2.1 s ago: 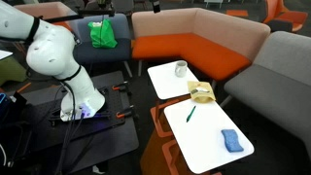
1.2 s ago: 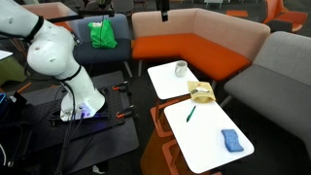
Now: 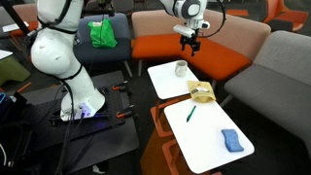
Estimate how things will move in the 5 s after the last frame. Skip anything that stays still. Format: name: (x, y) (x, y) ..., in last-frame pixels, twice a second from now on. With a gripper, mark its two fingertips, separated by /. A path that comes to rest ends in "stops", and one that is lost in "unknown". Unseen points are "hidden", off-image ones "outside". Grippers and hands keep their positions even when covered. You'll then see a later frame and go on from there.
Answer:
white mug: (181, 69) (181, 69) (181, 69) (181, 69) (181, 69) (181, 69) (181, 69) (181, 68) (180, 67) (186, 67) (195, 67)
gripper: (193, 56)/(183, 51) (188, 62)/(179, 57) (188, 62)/(179, 57) (188, 62)/(179, 57) (191, 65)/(182, 60) (192, 67)/(183, 62) (193, 70)/(184, 65) (188, 70)/(184, 67) (187, 69)/(186, 68) (191, 68)/(190, 68) (202, 69)/(201, 68)

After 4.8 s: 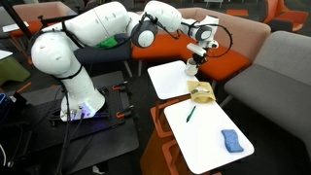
white mug: (191, 67) (201, 68) (197, 66) (198, 71) (192, 76) (194, 83) (200, 92) (203, 109) (205, 122) (207, 131) (207, 135)
gripper: (197, 68)/(197, 67) (206, 69)/(205, 68) (200, 66)/(200, 65) (202, 73)/(202, 72) (191, 80)/(191, 79) (190, 79)/(190, 78) (198, 91)/(198, 91) (198, 110)/(199, 109) (197, 120)/(199, 120) (197, 131)/(198, 131) (199, 132)/(201, 132)

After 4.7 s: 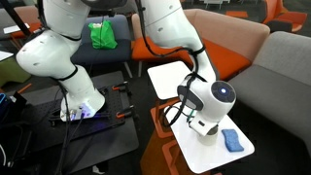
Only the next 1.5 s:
gripper: (198, 131)/(200, 131) (197, 133)/(198, 133) (194, 132)/(196, 132) (187, 131)/(198, 132)

